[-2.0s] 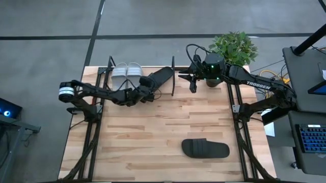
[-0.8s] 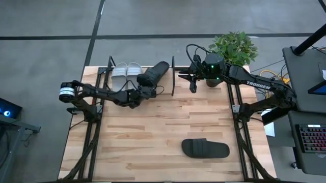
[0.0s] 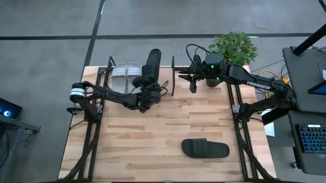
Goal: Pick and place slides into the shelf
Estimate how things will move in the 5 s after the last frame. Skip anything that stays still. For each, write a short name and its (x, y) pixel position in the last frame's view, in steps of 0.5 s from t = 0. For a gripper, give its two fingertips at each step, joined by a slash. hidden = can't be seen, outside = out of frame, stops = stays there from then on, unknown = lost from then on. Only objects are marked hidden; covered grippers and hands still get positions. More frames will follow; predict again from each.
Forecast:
black slide sandal: (151, 69) (153, 71) (153, 74) (152, 77) (151, 78) (151, 79) stops
robot's left gripper: (148, 75)/(148, 75) (151, 78)/(151, 78) (153, 81)/(153, 81) (151, 82)/(151, 82) (150, 84)/(150, 84) (150, 85)/(150, 85) (152, 85)/(154, 89) (152, 84)/(155, 91) (152, 87)/(155, 94) (145, 87)/(147, 93) (134, 81)/(135, 82)
robot's right gripper: (178, 75)/(179, 73) (178, 75)/(179, 73) (178, 75)/(179, 73) (178, 75)/(179, 73) (178, 75)/(179, 73) (178, 75)/(179, 73) (179, 76)/(179, 74) (179, 76)/(179, 74) (179, 77)/(179, 74) (178, 78)/(178, 76) (169, 90)/(169, 88)

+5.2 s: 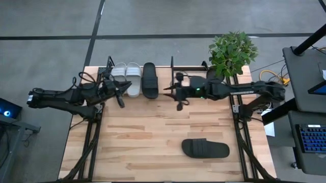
robot's left gripper: (130, 81)/(131, 81) (127, 84)/(127, 84) (124, 85)/(124, 86) (120, 84)/(120, 85) stops
robot's right gripper: (163, 94)/(163, 90) (153, 97)/(153, 90) (150, 93)/(149, 89) (150, 92)/(149, 88) (150, 88)/(149, 85) (151, 88)/(151, 85) (153, 88)/(152, 84) (152, 84)/(152, 83) (149, 85)/(149, 85) stops

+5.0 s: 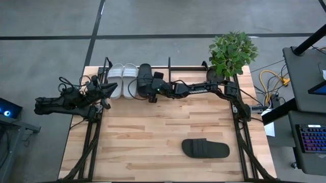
robot's right gripper: (146, 86)/(146, 86) (148, 87)/(148, 87) (146, 87)/(146, 87) (146, 87)/(146, 87) (146, 88)/(146, 88) (145, 91)/(147, 86) (145, 91)/(146, 85) (162, 91)/(164, 86) (182, 98)/(183, 95) (197, 112)/(199, 111) (211, 129)/(213, 127)

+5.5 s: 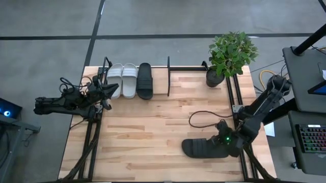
black slide sandal: (205, 149) (205, 149) (204, 149) (203, 148) (203, 145) (198, 133) (188, 117) (185, 108) (184, 103) (184, 96) (184, 86)
robot's left gripper: (120, 85)/(121, 86) (122, 85)/(122, 86) (123, 85)/(123, 86) (123, 85)/(123, 86) (123, 85)/(123, 86) (124, 85)/(125, 86) (129, 85)/(129, 86) (137, 95)/(137, 96) (146, 93)/(147, 103) (152, 98)/(154, 105) (152, 92)/(152, 96)
robot's right gripper: (207, 142)/(212, 139) (202, 147)/(207, 144) (199, 146)/(203, 144) (198, 145)/(201, 143) (198, 142)/(198, 142) (192, 130)/(192, 130) (185, 120)/(185, 120) (183, 114)/(183, 114) (181, 108)/(181, 108) (180, 103)/(180, 103) (178, 89)/(178, 89)

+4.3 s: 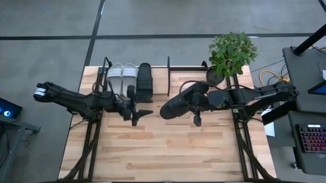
black slide sandal: (184, 101) (184, 88) (183, 84) (182, 84) (180, 86) (176, 88) (175, 88) (175, 88) (174, 88) (172, 85) (166, 77)
robot's left gripper: (152, 101)/(152, 110) (150, 91)/(151, 96) (156, 96)/(154, 97) (159, 97)/(158, 97) (161, 95)/(159, 94) (162, 94)/(161, 94) (162, 94)/(161, 95) (162, 95)/(163, 95) (162, 94)/(162, 95) (161, 93)/(161, 93) (156, 88)/(156, 89)
robot's right gripper: (180, 106)/(180, 106) (179, 93)/(179, 93) (178, 86)/(178, 86) (178, 85)/(178, 85) (178, 88)/(178, 88) (172, 89)/(172, 89) (171, 87)/(171, 87) (171, 87)/(171, 87) (170, 86)/(170, 86) (171, 84)/(171, 84) (174, 81)/(175, 76)

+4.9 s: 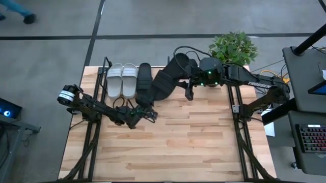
black slide sandal: (168, 78) (160, 70) (154, 64) (158, 69) (153, 69) (152, 66) (155, 64) (158, 63) (159, 62) (162, 63) (165, 64)
robot's left gripper: (157, 89)/(157, 90) (153, 86)/(153, 86) (150, 78)/(151, 79) (150, 79)/(151, 80) (144, 78)/(145, 78) (145, 78)/(146, 79) (148, 77)/(149, 78) (153, 77)/(153, 78) (154, 77)/(155, 77) (156, 77)/(157, 78) (159, 78)/(159, 79)
robot's right gripper: (173, 83)/(174, 79) (182, 80)/(183, 75) (182, 82)/(183, 76) (182, 84)/(183, 79) (178, 90)/(179, 84) (177, 89)/(178, 85) (173, 85)/(175, 78) (168, 82)/(169, 73) (164, 82)/(164, 74) (162, 77)/(163, 70) (163, 73)/(164, 67)

